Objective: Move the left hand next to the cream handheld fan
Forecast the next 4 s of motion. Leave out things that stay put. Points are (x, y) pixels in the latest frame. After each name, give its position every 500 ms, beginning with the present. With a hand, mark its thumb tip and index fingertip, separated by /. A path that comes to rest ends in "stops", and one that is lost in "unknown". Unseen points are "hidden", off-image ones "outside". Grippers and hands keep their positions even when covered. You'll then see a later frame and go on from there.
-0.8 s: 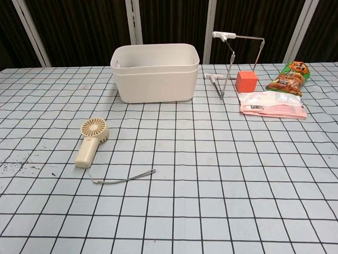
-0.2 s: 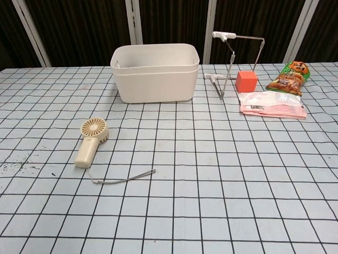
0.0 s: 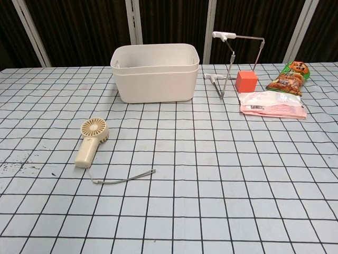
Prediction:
left robot hand: outside outside (23, 132)/(53, 110) (53, 148)/(79, 127) (68, 158)/(90, 137) (67, 159)/(89, 138) (66, 160)/(88, 139) (65, 151)/(87, 125) (65, 138)/(87, 105)

